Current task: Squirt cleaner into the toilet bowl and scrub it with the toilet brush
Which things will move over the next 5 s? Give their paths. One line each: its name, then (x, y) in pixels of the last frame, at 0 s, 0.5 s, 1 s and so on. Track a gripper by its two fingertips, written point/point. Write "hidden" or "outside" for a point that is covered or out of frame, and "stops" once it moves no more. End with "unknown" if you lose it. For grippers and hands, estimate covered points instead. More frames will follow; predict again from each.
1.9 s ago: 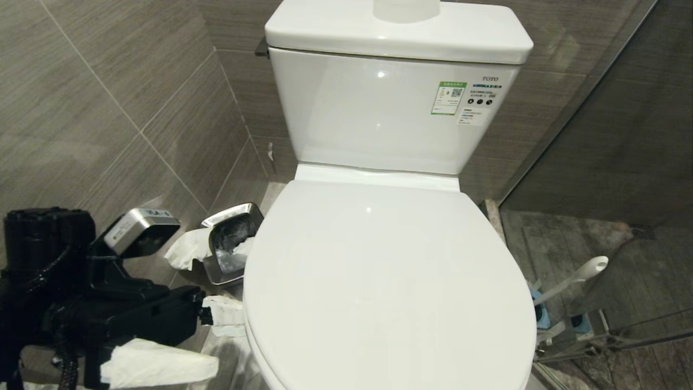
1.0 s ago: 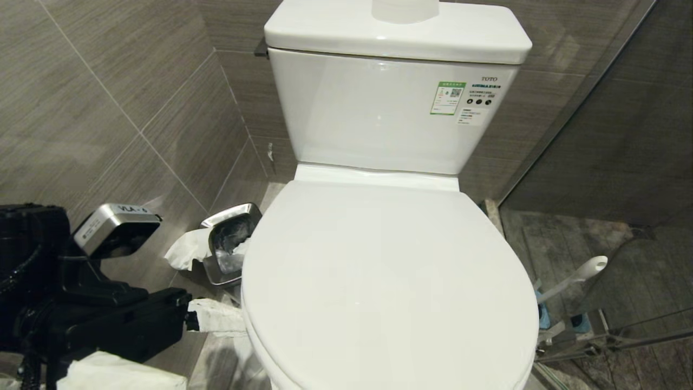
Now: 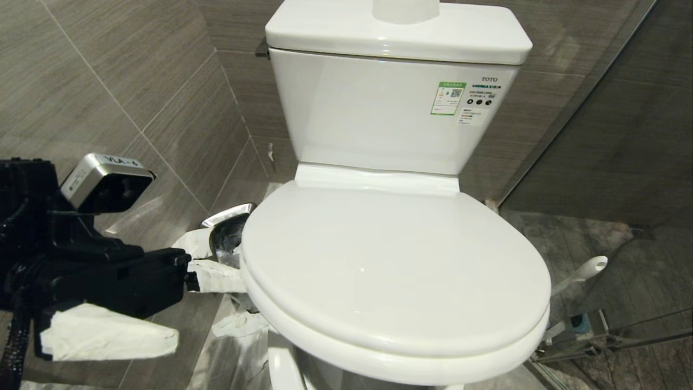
white toilet lid: (395, 261) (398, 238) (401, 200) (404, 165) (405, 134) (406, 108) (406, 88) (404, 77) (402, 69) stops
white toilet seat: (394, 275) (397, 254) (400, 217) (404, 179) (406, 146) (407, 117) (406, 94) (404, 82) (402, 74) stops
robot's left gripper: (259, 273)/(187, 327) (258, 246)/(183, 288) (259, 216)/(185, 242) (265, 186)/(200, 197) (271, 161)/(216, 161) (273, 125)/(217, 112) (276, 88)/(219, 52) (304, 61)/(284, 11) (313, 51)/(319, 6) (311, 49)/(328, 5) (313, 55)/(342, 17)

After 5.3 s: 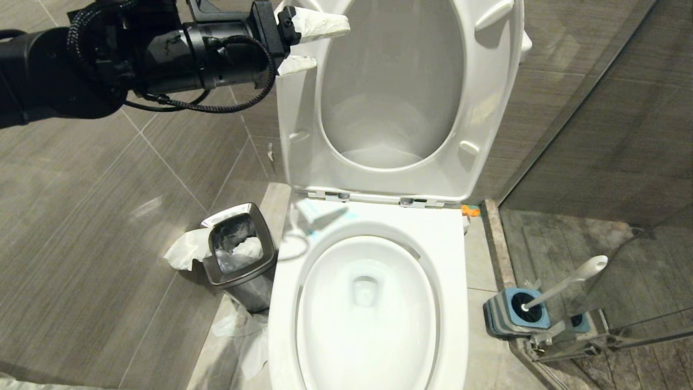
robot's left gripper: (314, 57)/(349, 21) (312, 52)/(351, 20) (314, 45)/(352, 6) (306, 2)/outside outside outside outside outside outside outside outside

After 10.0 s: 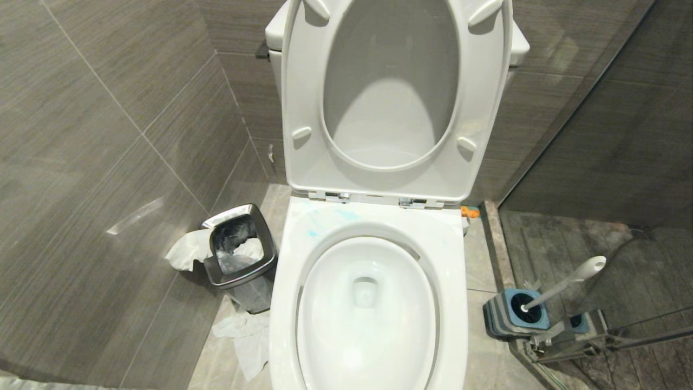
white toilet lid: (394, 67) (394, 67) (394, 67) (394, 67) (394, 67) (394, 67) (394, 67) (398, 57) (404, 43) (415, 25) (428, 11)
white toilet seat: (394, 70) (394, 70) (394, 70) (394, 70) (394, 70) (394, 70) (394, 70) (398, 61) (404, 48) (415, 29) (428, 15)
cleaner bottle with orange nozzle: (460, 230) (460, 230) (460, 230) (460, 230) (460, 230) (460, 230) (460, 230) (463, 224) (468, 216) (480, 201) (495, 185)

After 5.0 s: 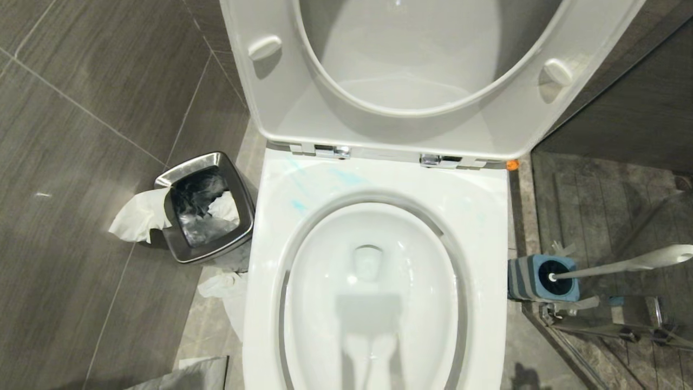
white toilet lid: (428, 11) (437, 5) (442, 2) stops
white toilet seat: (428, 15) (437, 9) (442, 5) stops
cleaner bottle with orange nozzle: (495, 185) (506, 176) (513, 171) stops
robot's right gripper: outside outside outside outside (623, 314)/(624, 314) (572, 255)/(573, 255) (558, 250)/(559, 250) (545, 240)/(546, 240) (529, 225)/(545, 224) (511, 213)/(542, 208) (498, 205)/(531, 196)

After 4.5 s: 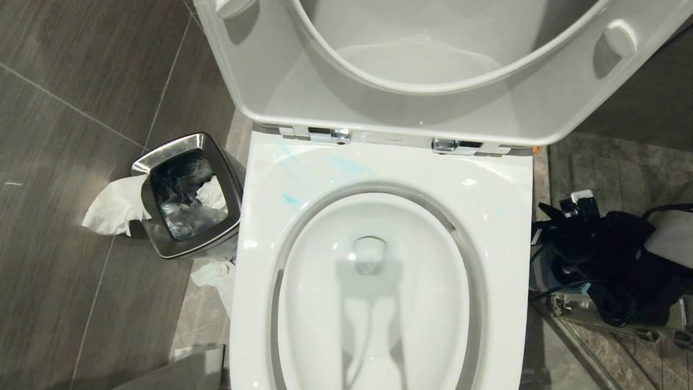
robot's right gripper: (511, 212)/(541, 207) (497, 204)/(530, 196) (488, 192)/(522, 182) (477, 178)/(512, 168) (478, 170)/(512, 160) (476, 166)/(511, 156) (474, 169)/(508, 158) (481, 166)/(502, 159) (483, 165)/(500, 160) (487, 156)/(504, 151) (495, 135)/(514, 129)

